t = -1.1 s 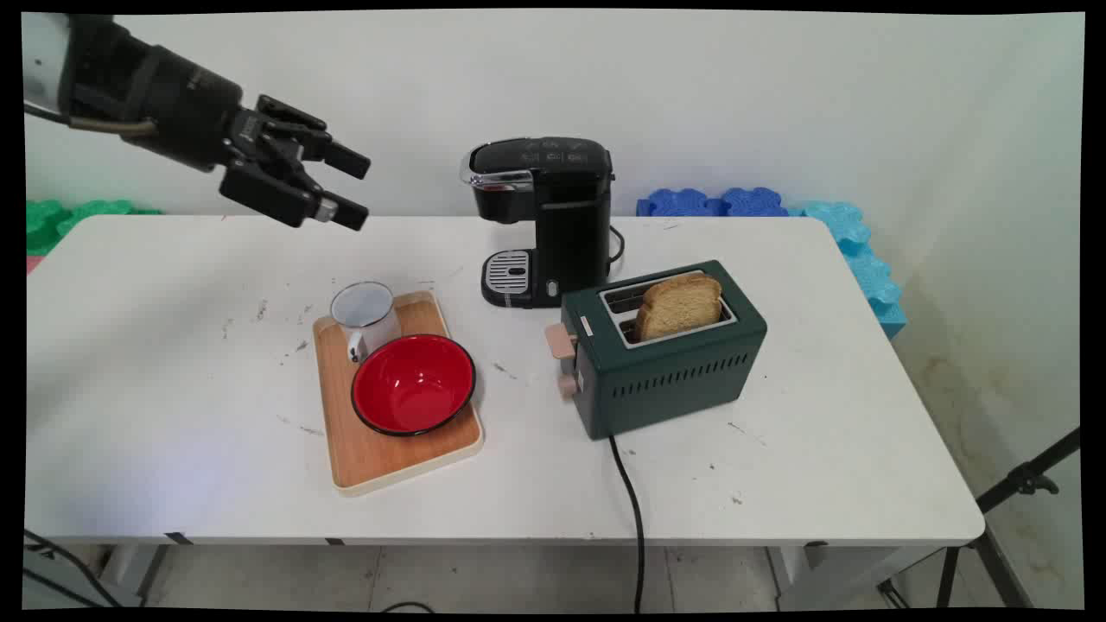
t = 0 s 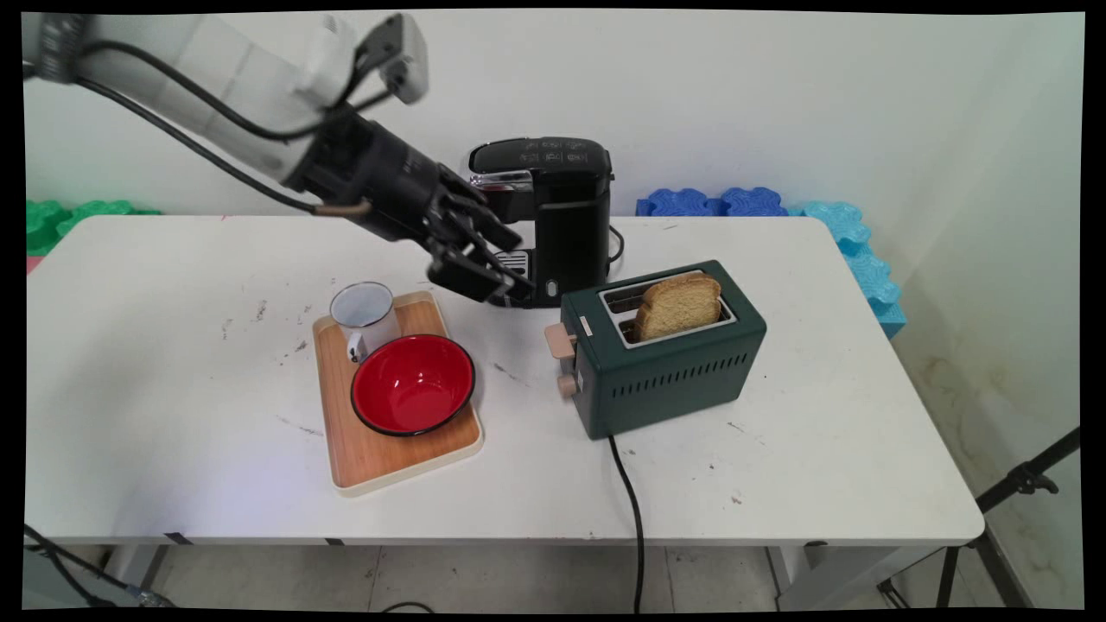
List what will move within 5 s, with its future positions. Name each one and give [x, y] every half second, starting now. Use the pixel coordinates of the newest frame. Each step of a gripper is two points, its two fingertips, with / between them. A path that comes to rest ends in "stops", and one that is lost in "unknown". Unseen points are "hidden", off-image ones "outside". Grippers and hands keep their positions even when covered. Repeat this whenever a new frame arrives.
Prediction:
pink toaster lever: [560, 340] [560, 340] [560, 340] [560, 340] [560, 340] [560, 342] [560, 345] [561, 350] [562, 356] [563, 364] [563, 369]
black robot gripper: [529, 290]/[520, 240] [552, 297]/[556, 290] [558, 311]/[563, 306] [561, 320]/[568, 313] [559, 326]/[566, 319] [556, 333]/[563, 326] [557, 339]/[564, 332] [561, 344]/[568, 337] [563, 350]/[570, 343] [563, 358]/[570, 351] [563, 363]/[569, 356]

